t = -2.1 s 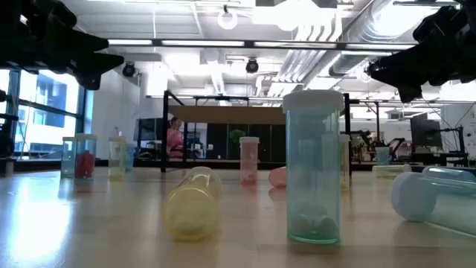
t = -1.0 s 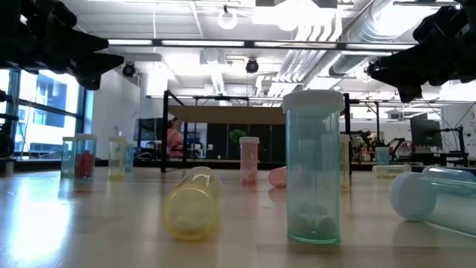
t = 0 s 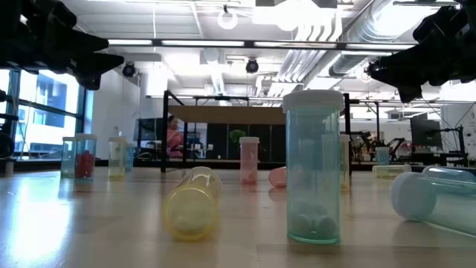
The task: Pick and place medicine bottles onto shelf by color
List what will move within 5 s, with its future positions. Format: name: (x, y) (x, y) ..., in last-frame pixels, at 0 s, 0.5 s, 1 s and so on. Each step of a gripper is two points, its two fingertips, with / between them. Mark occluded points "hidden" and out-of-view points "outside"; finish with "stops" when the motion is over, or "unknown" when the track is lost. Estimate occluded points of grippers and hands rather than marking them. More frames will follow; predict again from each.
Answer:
robot's right gripper: (379, 66)/(370, 77) (379, 66)/(370, 77) (379, 66)/(370, 77) (379, 66)/(370, 77) (379, 66)/(370, 77) (379, 66)/(370, 77) (378, 60)/(370, 72) (370, 44)/(365, 56) outside/(377, 12) (364, 7)/(360, 19) (341, 23)/(338, 32)

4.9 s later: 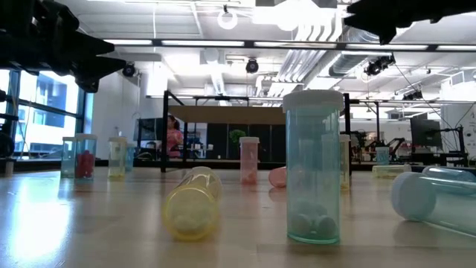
robot's right gripper: (344, 15)/(341, 24) (329, 56)/(327, 66) (318, 96)/(315, 102) (308, 115)/(305, 120) (303, 136)/(300, 140) (301, 149)/(298, 151) (300, 149)/(298, 151) (292, 102)/(291, 104) (299, 46)/(302, 49) (304, 52)/(309, 53) (298, 85)/(302, 87)

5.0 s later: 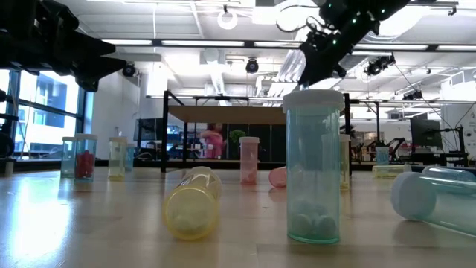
robot's left gripper: (126, 64)/(116, 50) (126, 64)/(116, 50) (126, 64)/(116, 50) (126, 64)/(116, 50) (127, 64)/(117, 50) (127, 59)/(119, 43) (126, 76)/(122, 64) (99, 109)/(107, 98) (80, 131)/(89, 124) (72, 142)/(81, 137) (69, 147)/(76, 145)
robot's right gripper: (298, 85)/(302, 87) (295, 99)/(299, 101) (296, 102)/(300, 103) (296, 103)/(302, 105) (291, 93)/(298, 95) (289, 67)/(295, 70) (292, 57)/(297, 61) stops

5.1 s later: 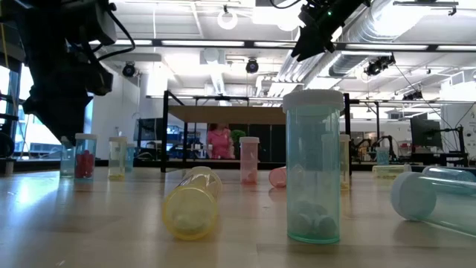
light blue medicine bottle: (68, 157) (67, 156) (129, 91) (174, 50) (197, 69) (198, 95) (196, 102) stops
robot's left gripper: (69, 147)/(75, 145) (70, 145)/(74, 144) (138, 77)/(141, 74) (178, 32)/(182, 31) (195, 64)/(199, 62) (196, 90)/(200, 89) (195, 99)/(199, 98) (196, 100)/(199, 99) (195, 102)/(200, 100) (201, 88)/(206, 86) (197, 67)/(201, 62)

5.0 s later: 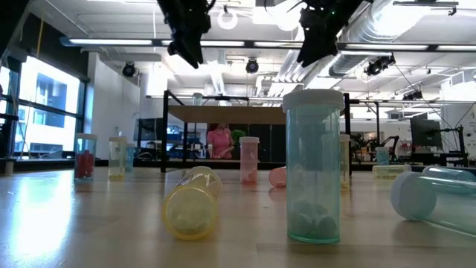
pink medicine bottle: (249, 161) (249, 161) (249, 161) (249, 161) (249, 161) (251, 160) (257, 159) (262, 165) (268, 172) stops
robot's left gripper: (197, 67)/(201, 62) (193, 62)/(196, 56) (198, 70)/(199, 63) (200, 67)/(200, 58) (195, 72)/(198, 67) (193, 74)/(196, 69) (192, 75)/(195, 70) (192, 75)/(195, 71) (189, 78)/(191, 74) stops
robot's right gripper: (297, 62)/(301, 67) (289, 63)/(289, 70) (280, 40)/(276, 51) (277, 64)/(270, 74) (268, 84)/(253, 91) (258, 116)/(242, 118) (254, 143)/(240, 143) (261, 142)/(247, 142) (276, 135)/(266, 136) (285, 151)/(274, 152) (303, 131)/(291, 135)

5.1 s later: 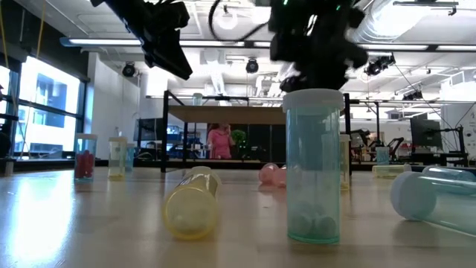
yellow medicine bottle: (341, 162) (341, 162) (341, 162) (341, 162) (341, 162) (341, 162) (340, 162) (337, 158) (314, 112) (285, 55) (279, 39)
robot's right gripper: (308, 118)/(296, 124) (340, 105)/(320, 113) (348, 107)/(326, 116) (346, 112)/(322, 117) (345, 137)/(321, 139) (346, 144)/(323, 145) (343, 153)/(322, 152) (338, 152)/(327, 152) (315, 102)/(308, 105) (280, 38)/(280, 41) (283, 40)/(286, 41)

